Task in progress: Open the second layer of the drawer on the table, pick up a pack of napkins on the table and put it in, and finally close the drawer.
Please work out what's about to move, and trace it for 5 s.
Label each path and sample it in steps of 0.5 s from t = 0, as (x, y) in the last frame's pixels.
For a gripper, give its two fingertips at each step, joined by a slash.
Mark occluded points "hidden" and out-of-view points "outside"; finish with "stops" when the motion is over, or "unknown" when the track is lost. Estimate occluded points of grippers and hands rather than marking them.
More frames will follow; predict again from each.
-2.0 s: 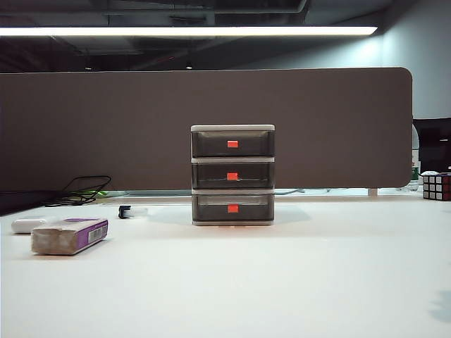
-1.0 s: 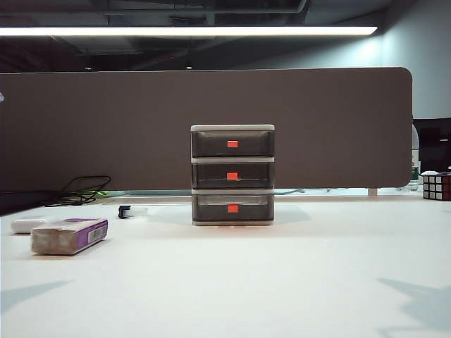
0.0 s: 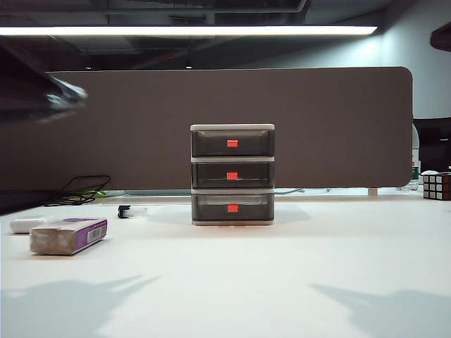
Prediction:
robot's left gripper: (70, 105)/(78, 98) (174, 128)/(185, 124) (207, 98)/(217, 94) (202, 173)/(238, 168) (210, 173)/(246, 167) (210, 177)/(246, 173) (217, 170)/(253, 166) (206, 173)/(240, 170) (212, 179)/(245, 176) (215, 177)/(247, 174) (217, 173)/(243, 172)
robot's right gripper: (438, 35)/(438, 35) (413, 51)/(413, 51) (351, 95)/(351, 95) (332, 106)/(332, 106) (331, 107)/(331, 107) (331, 107)/(331, 107) (331, 107)/(331, 107) (332, 107)/(332, 107) (326, 114)/(326, 114) (324, 129)/(324, 129) (324, 129)/(324, 129)

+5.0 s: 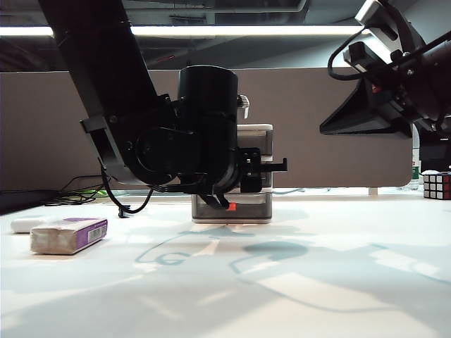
translucent second drawer with red handle: (231, 175) (231, 175) (231, 175) (225, 175) (225, 175) (220, 175) (218, 178) stops
robot's left gripper: (217, 173)/(242, 172) (226, 173)/(232, 173) (228, 175)/(231, 175) (221, 175)/(224, 175) (222, 176)/(224, 176) (208, 182)/(211, 182) (213, 188)/(216, 188) (201, 191)/(205, 191) (161, 195)/(200, 198) (49, 198)/(115, 209) (40, 227)/(104, 229)
robot's right gripper: (324, 129)/(324, 129) (324, 129)/(324, 129) (311, 120)/(311, 120) (258, 128)/(258, 128) (246, 131)/(246, 131) (245, 133)/(245, 133) (246, 134)/(246, 134) (246, 139)/(246, 139) (248, 140)/(248, 140) (245, 140)/(245, 140) (244, 142)/(244, 142)

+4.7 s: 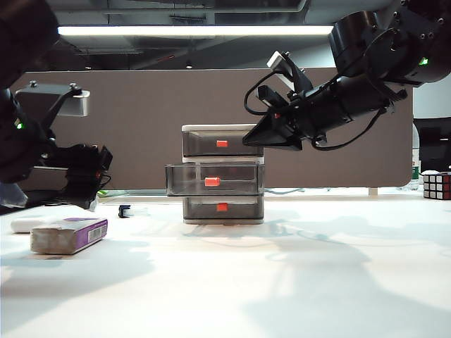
purple and white napkin pack: (70, 236) (70, 236) (70, 236) (74, 235) (75, 222) (103, 154) (148, 114) (190, 131) (209, 146) (210, 150) (209, 150)
robot's left gripper: (29, 199)/(96, 206) (48, 240)/(111, 243) (60, 240)/(118, 242) (67, 241)/(106, 243) (72, 239)/(102, 241) (98, 152)/(125, 151) (142, 107)/(166, 104) (190, 140)/(213, 135) (206, 148)/(229, 143) (207, 155)/(235, 150) (207, 154)/(234, 151)

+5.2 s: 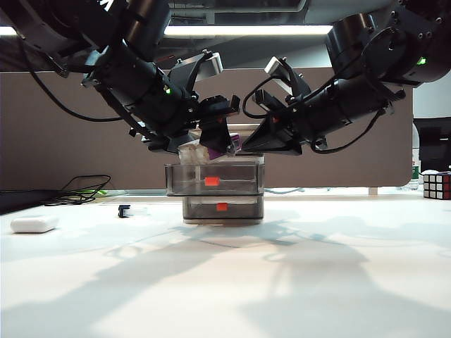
purple and white napkin pack: (209, 150) (203, 169) (212, 171) (214, 171) (209, 171) (204, 173) (213, 174) (217, 174) (216, 176) (212, 176) (209, 177)
three-tier plastic drawer cabinet: (223, 175) (223, 175) (223, 175) (223, 175) (223, 175) (223, 175) (224, 175) (224, 175) (222, 174) (215, 174) (209, 173)
robot's left gripper: (206, 153)/(234, 150) (202, 153)/(240, 149) (213, 154)/(251, 145) (225, 151)/(262, 137) (224, 141)/(262, 125) (204, 146)/(244, 138) (233, 152)/(271, 134) (239, 153)/(276, 130) (242, 174)/(279, 153) (239, 134)/(275, 117) (195, 169)/(213, 163)
robot's right gripper: (245, 148)/(245, 148) (244, 146)/(244, 146) (244, 146)/(244, 146) (244, 146)/(244, 146) (245, 145)/(245, 145) (244, 145)/(244, 145) (244, 145)/(244, 145) (245, 144)/(245, 144) (254, 145)/(254, 145) (260, 138)/(260, 138) (248, 105)/(248, 105)

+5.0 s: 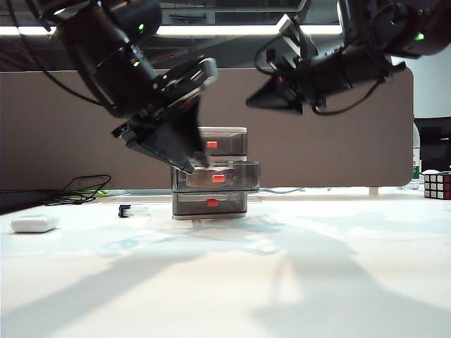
robot's left gripper: (195, 169)/(212, 163) (203, 185)/(209, 183) (203, 174)/(204, 174) (196, 177)/(198, 177) (178, 135)/(180, 135) (84, 59)/(86, 59) (23, 19)/(26, 18) outside outside outside outside
robot's right gripper: (248, 104)/(248, 104) (215, 94)/(215, 94) (212, 115)/(212, 115) (212, 118)/(212, 118) (231, 71)/(231, 71) (255, 1)/(255, 1) outside (385, 14)/(385, 14) (444, 83)/(444, 83) outside outside

